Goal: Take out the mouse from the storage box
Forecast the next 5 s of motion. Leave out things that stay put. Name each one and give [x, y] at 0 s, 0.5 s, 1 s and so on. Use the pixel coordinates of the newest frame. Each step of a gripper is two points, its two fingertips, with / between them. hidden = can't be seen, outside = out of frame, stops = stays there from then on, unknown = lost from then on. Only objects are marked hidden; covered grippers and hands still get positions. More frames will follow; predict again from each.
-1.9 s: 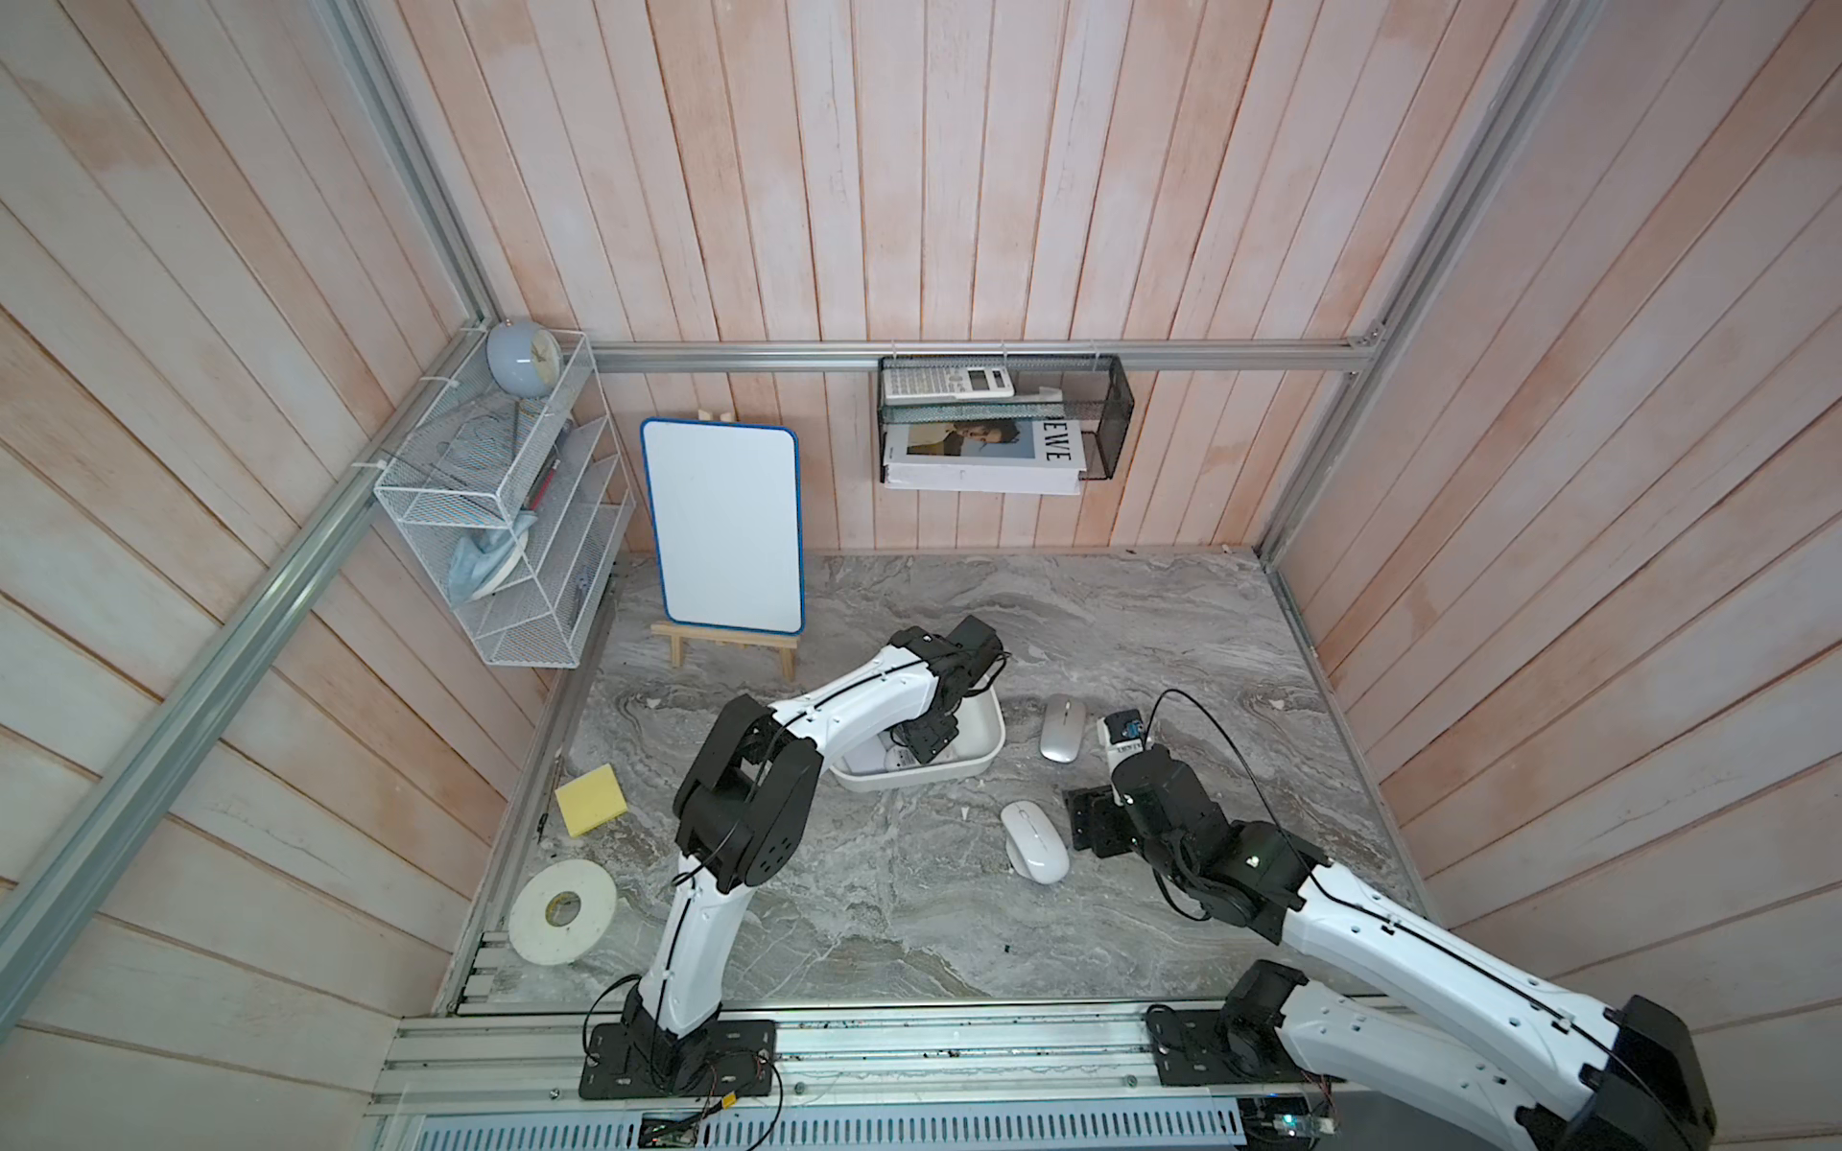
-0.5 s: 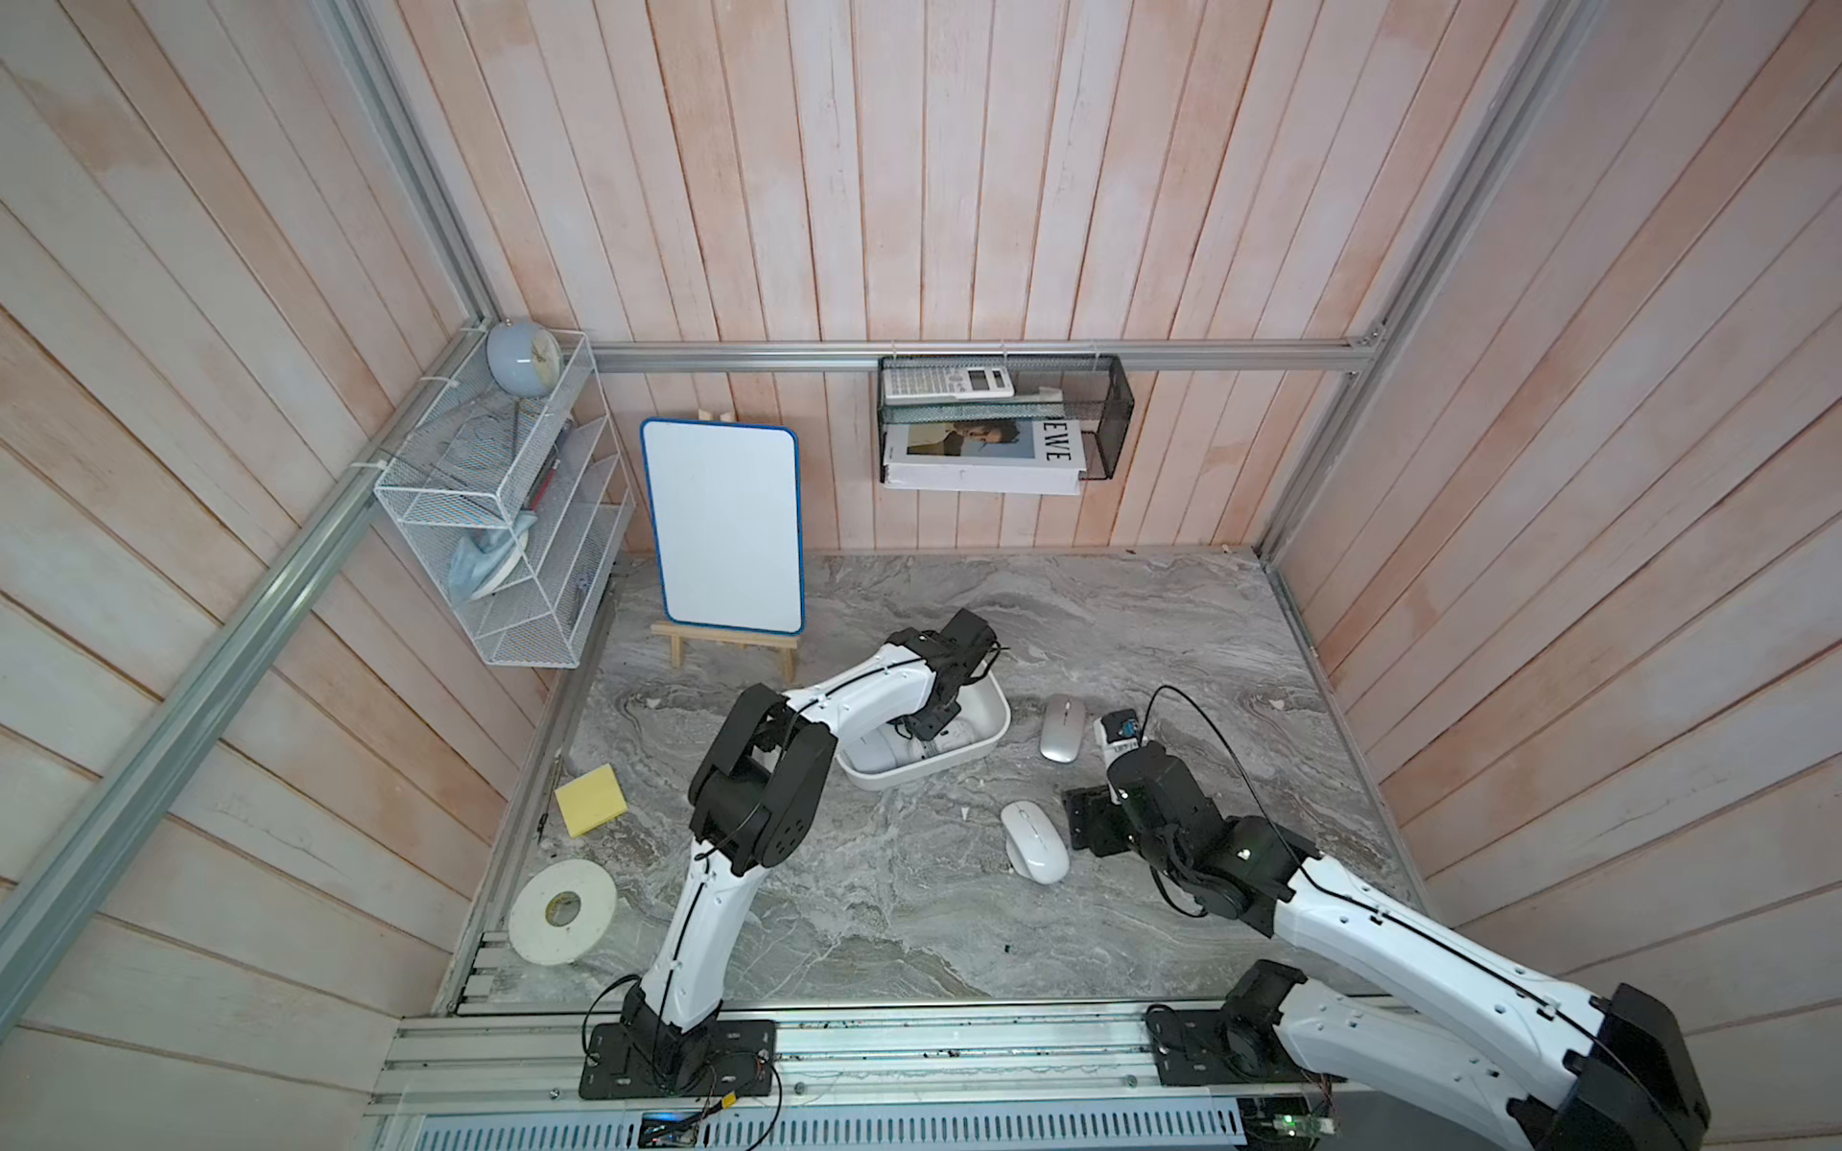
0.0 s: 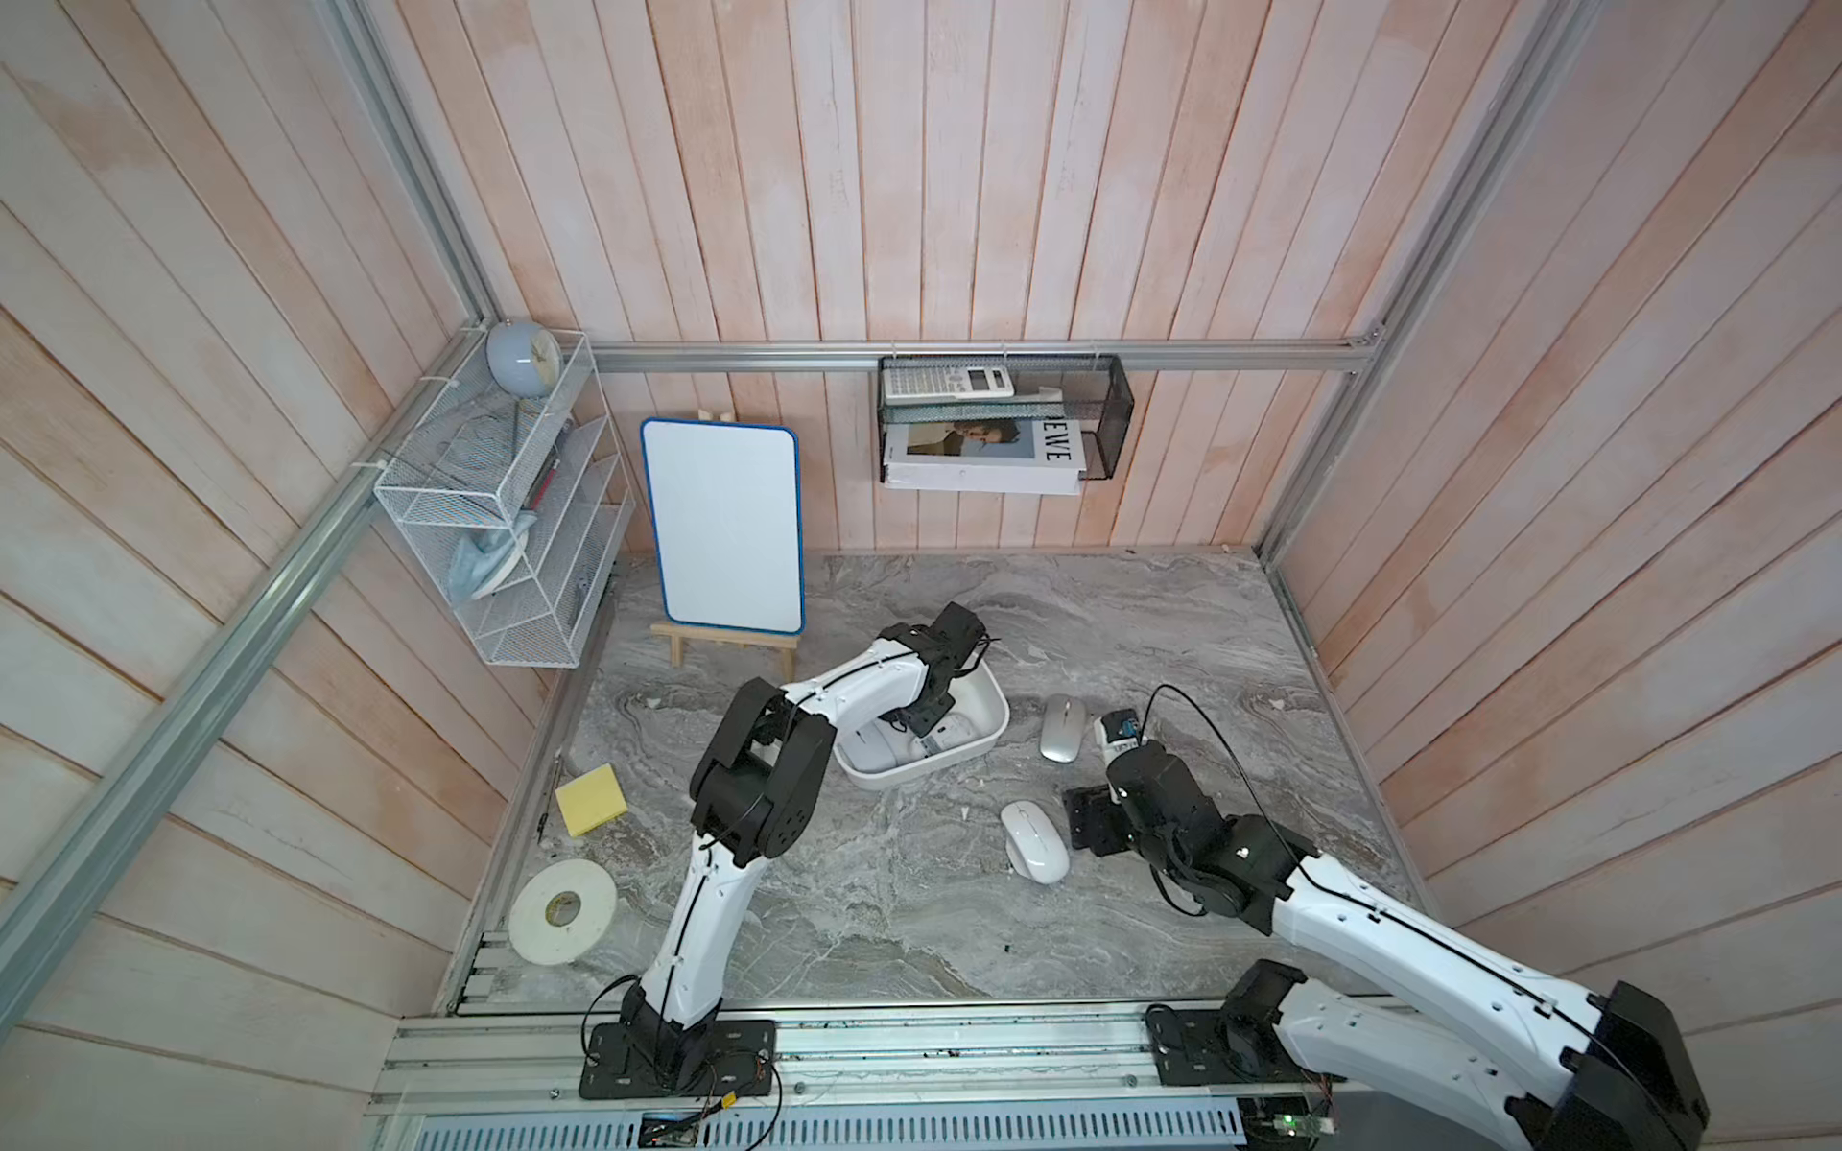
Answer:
black mouse: [921, 711] [922, 705] [926, 686] [898, 737] [856, 803] [840, 846] [840, 860] stops
robot's left gripper: [891, 689]/[920, 717] [902, 698]/[919, 713] [911, 666]/[933, 677] [892, 740]/[916, 745] [856, 800]/[881, 799] [844, 849]/[865, 841] [847, 860]/[867, 851] [851, 866]/[869, 856] [837, 866]/[870, 847] [782, 864]/[834, 835] [704, 796]/[775, 764]
robot's right gripper: [1064, 797]/[1125, 785] [1065, 796]/[1125, 785] [1065, 797]/[1125, 786] [1067, 794]/[1127, 783] [1057, 799]/[1117, 788] [1043, 793]/[1102, 782] [1041, 794]/[1098, 785] [1035, 794]/[1092, 785] [1032, 791]/[1089, 782] [1030, 787]/[1087, 778] [1002, 755]/[1060, 744]

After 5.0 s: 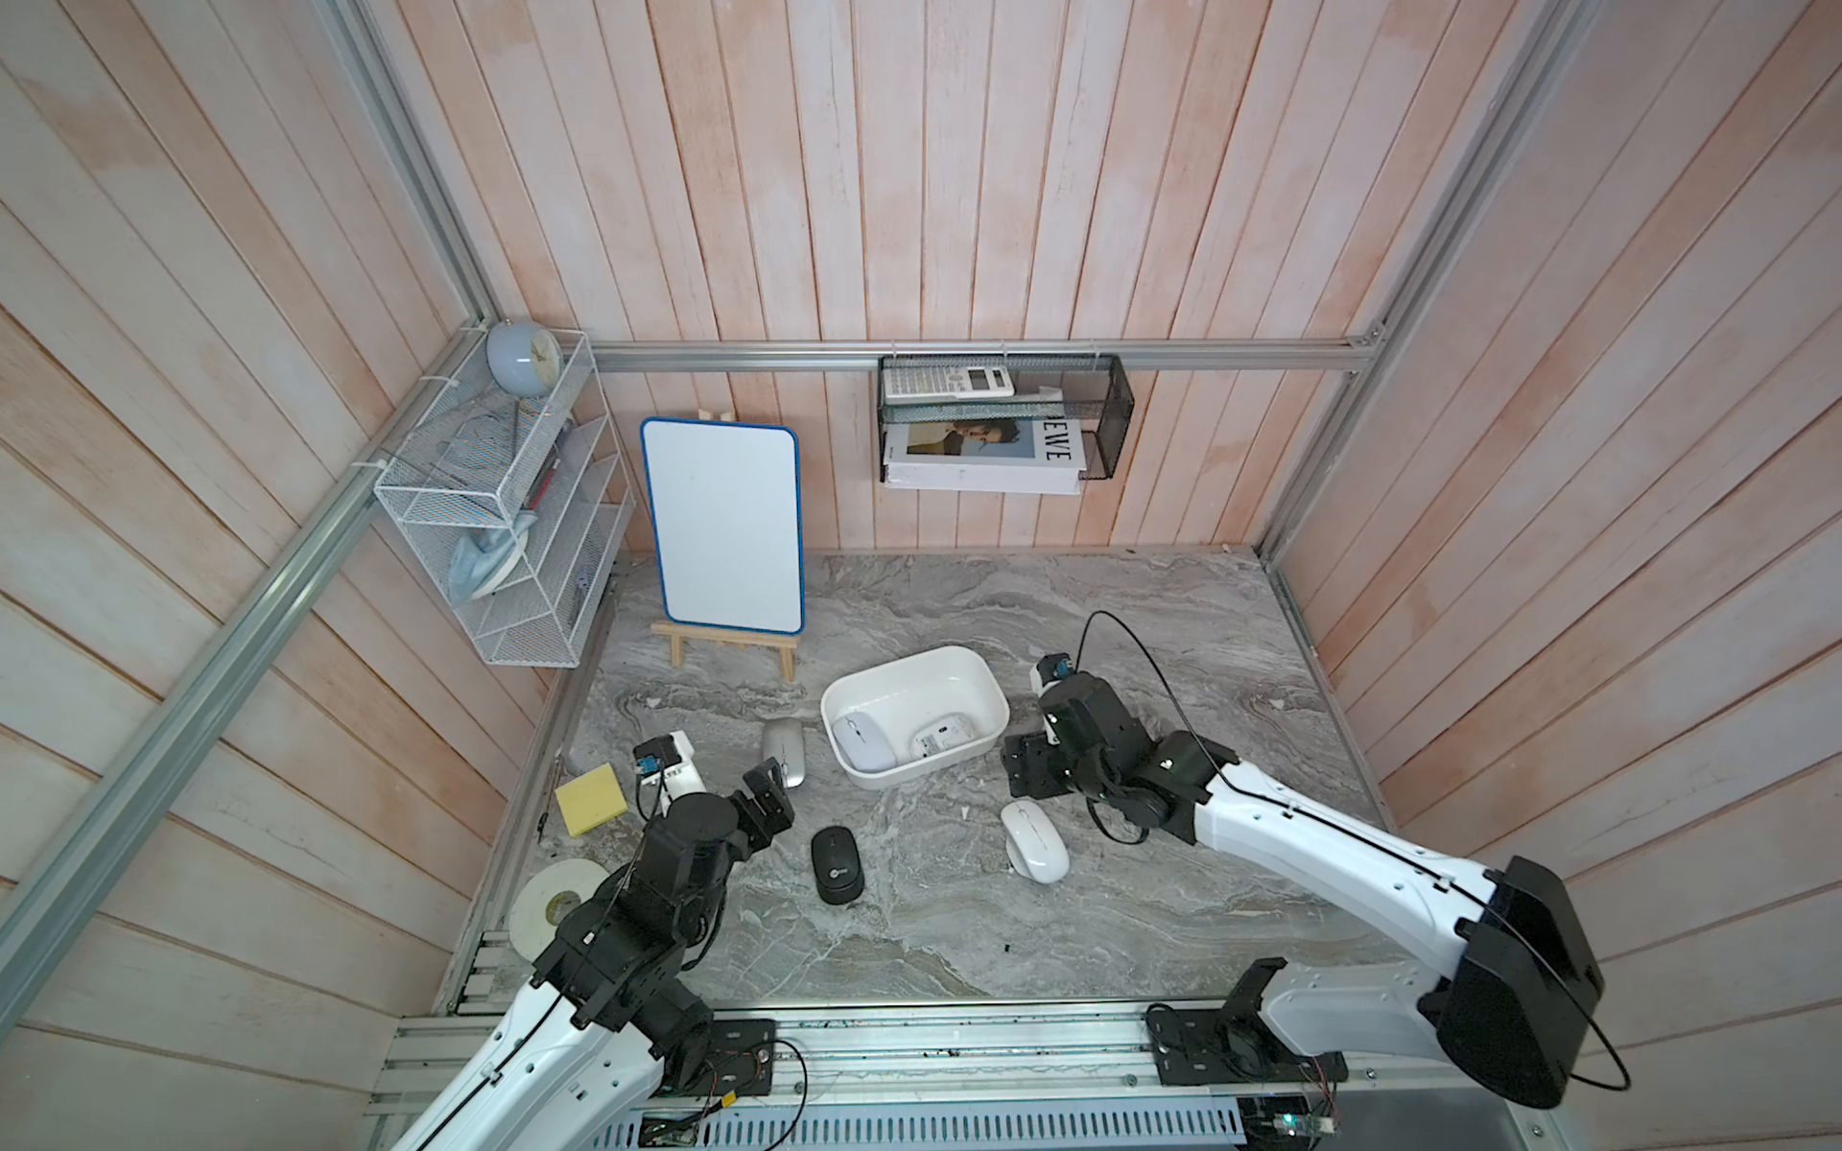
robot's right gripper: [1002, 755]/[1060, 744] [908, 714]/[962, 696] [852, 721]/[903, 700] [841, 744]/[890, 721] [864, 740]/[912, 717] [852, 747]/[899, 722] [855, 746]/[901, 725] stops

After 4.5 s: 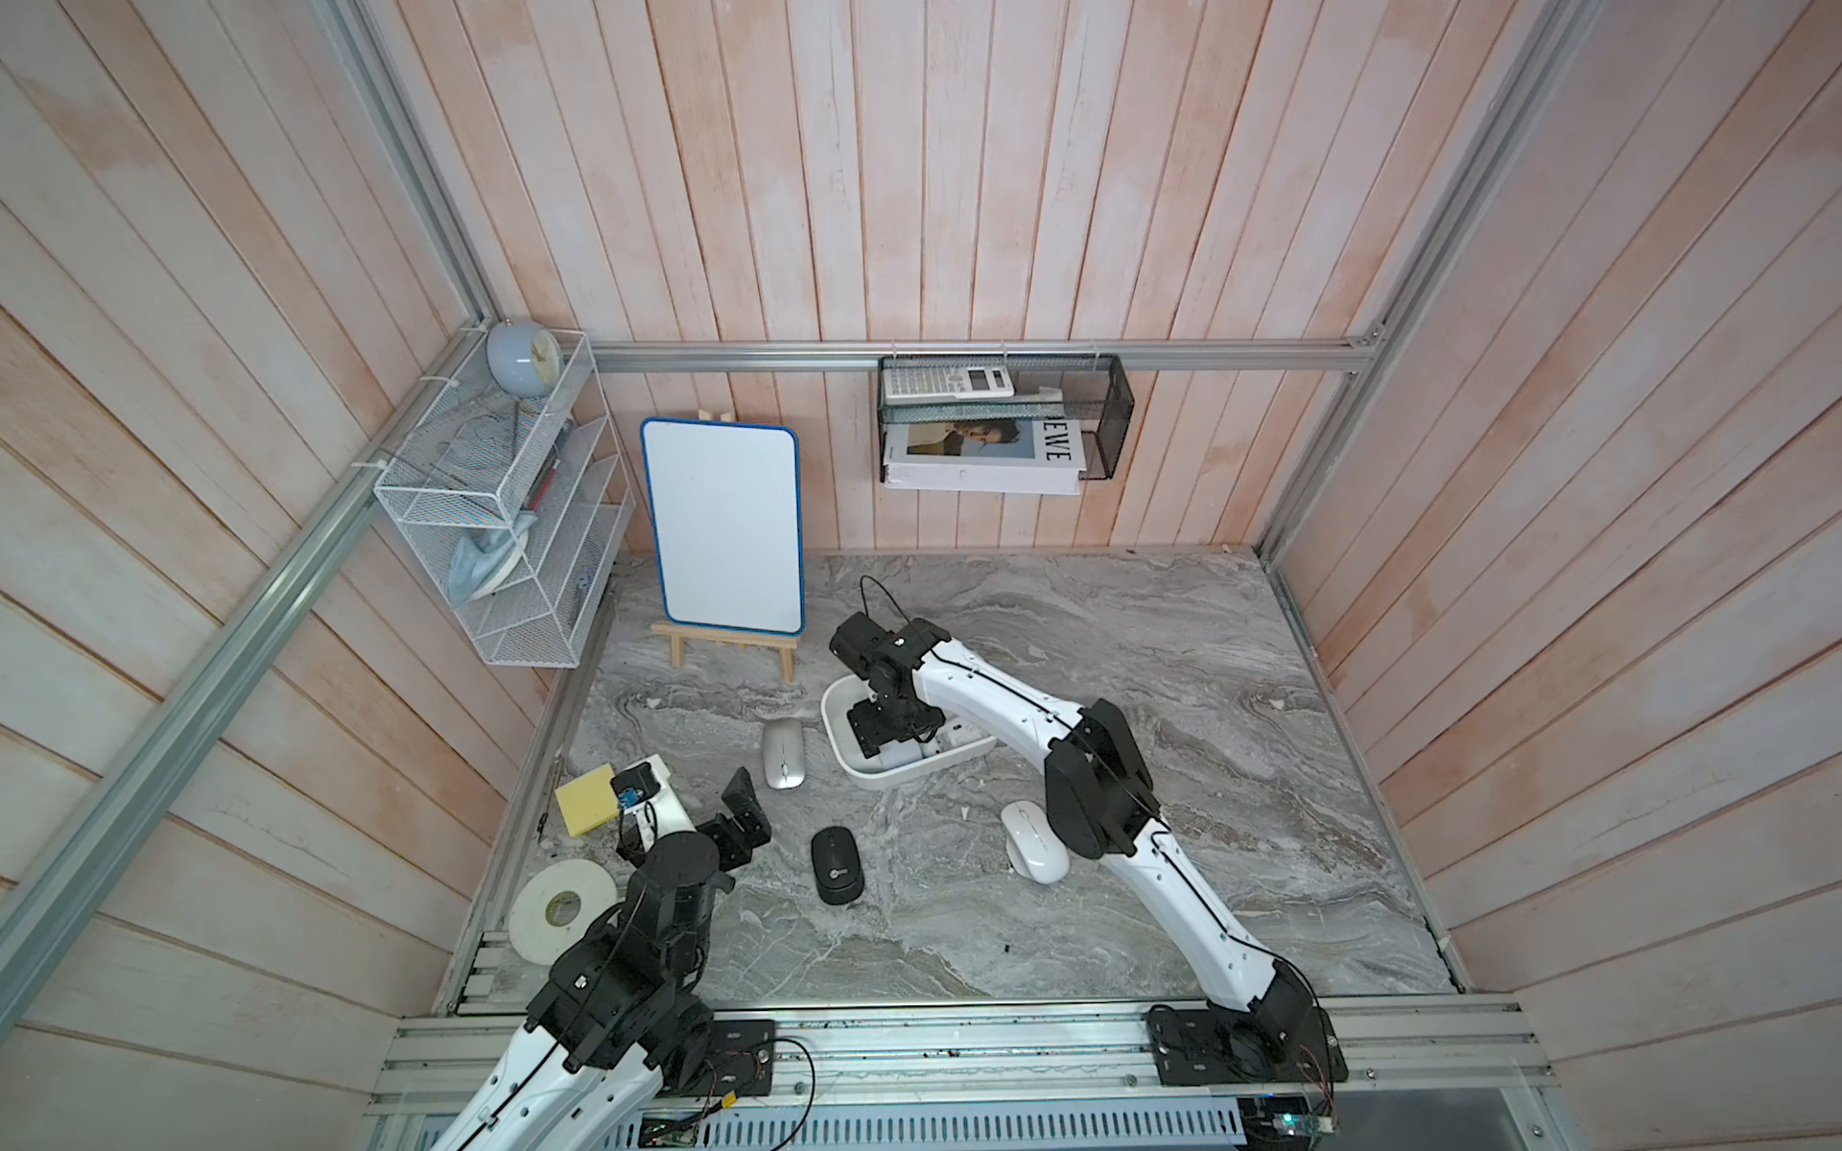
pale lavender mouse: [895, 737] [898, 742] [902, 748] [909, 781] [921, 855] stops
robot's left gripper: [670, 803]/[744, 773] [670, 803]/[744, 773] [670, 803]/[744, 773] [670, 803]/[744, 773] [670, 803]/[744, 773] [670, 803]/[744, 773] [670, 803]/[744, 773] [703, 790]/[780, 766] [828, 700]/[901, 698] [877, 708]/[943, 717] [895, 716]/[957, 731]
robot's right gripper: [867, 749]/[912, 730] [869, 748]/[905, 732] [861, 726]/[899, 709] [884, 779]/[924, 759] [893, 852]/[933, 833] [888, 866]/[928, 847] [885, 867]/[933, 844] [941, 796]/[998, 769] [1042, 779]/[1105, 762] [1082, 791]/[1148, 781] [1077, 786]/[1143, 777]

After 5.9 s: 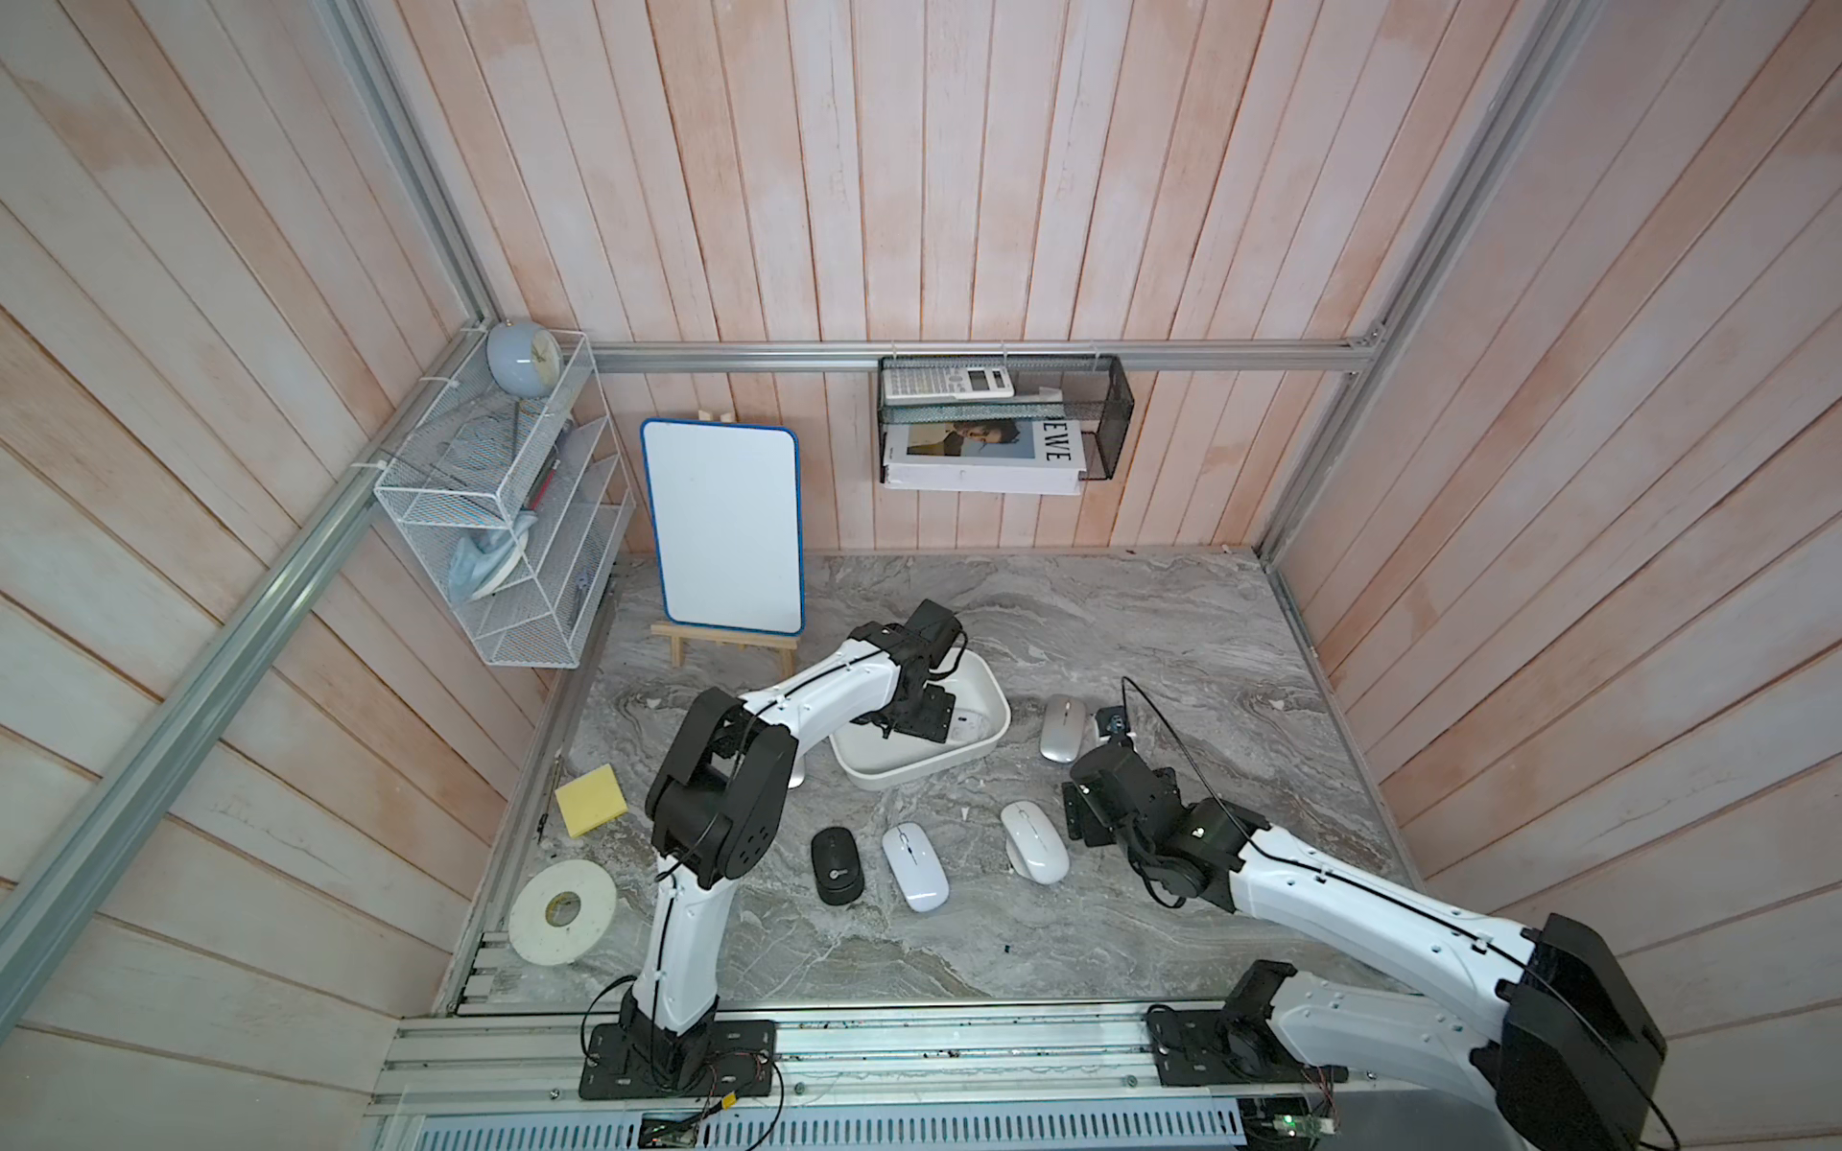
robot's left gripper: [877, 714]/[935, 728] [919, 693]/[973, 716] [924, 715]/[967, 737] [924, 708]/[958, 721] [926, 710]/[966, 722] [922, 714]/[969, 721] [936, 710]/[979, 717] [946, 702]/[968, 705] [943, 713]/[978, 722] [940, 712]/[960, 717] [915, 707]/[936, 714]

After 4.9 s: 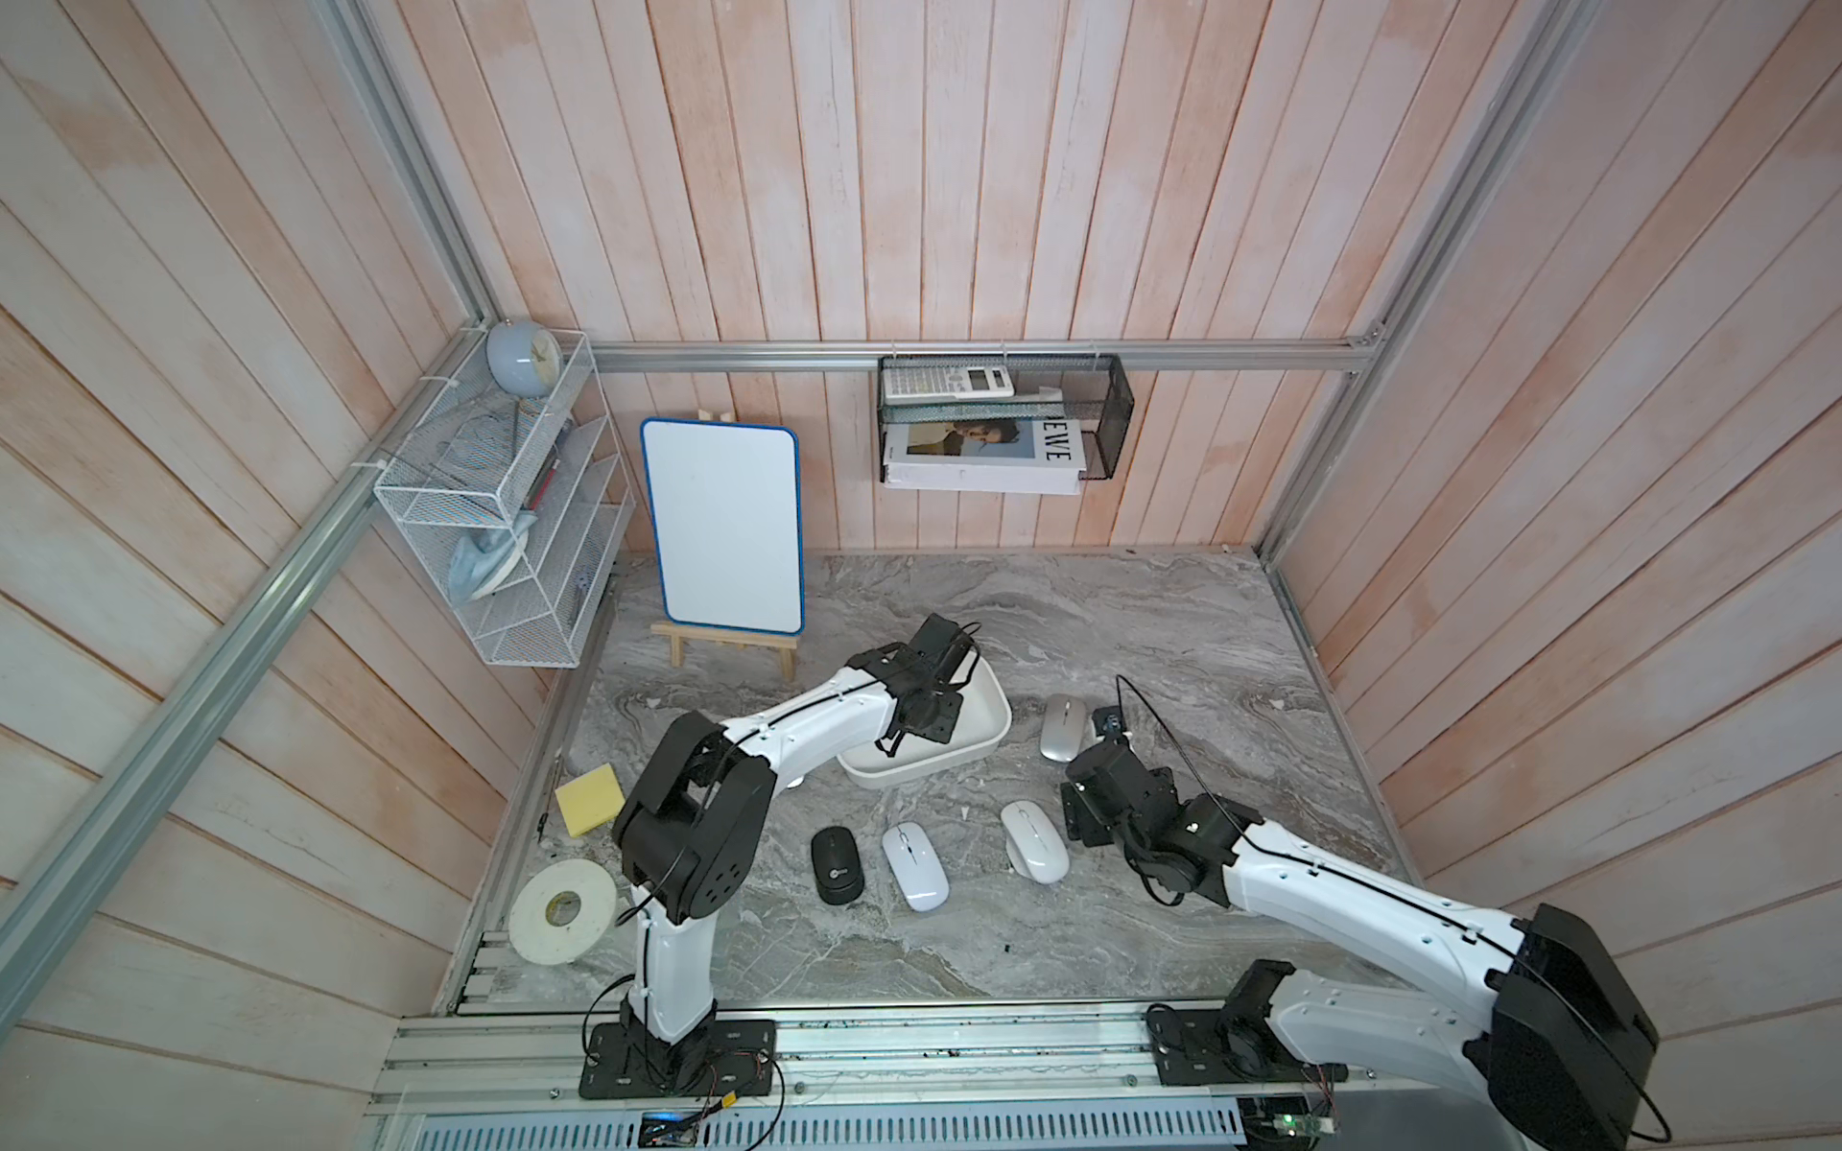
robot's left gripper: [919, 709]/[939, 716] [916, 742]/[938, 752] [933, 815]/[953, 830] [944, 826]/[962, 841] [941, 831]/[960, 848] [943, 838]/[975, 867] [954, 845]/[998, 876] [895, 804]/[963, 835] [816, 787]/[894, 796] [671, 714]/[747, 683] [646, 701]/[721, 677]
robot's right gripper: [1074, 791]/[1138, 782] [1094, 779]/[1161, 772] [1115, 782]/[1185, 781] [1123, 786]/[1195, 788] [1125, 785]/[1198, 788] [1132, 783]/[1206, 789] [1131, 784]/[1206, 789] [1138, 773]/[1215, 780] [1133, 779]/[1212, 787] [1160, 727]/[1244, 742] [1176, 712]/[1259, 725]

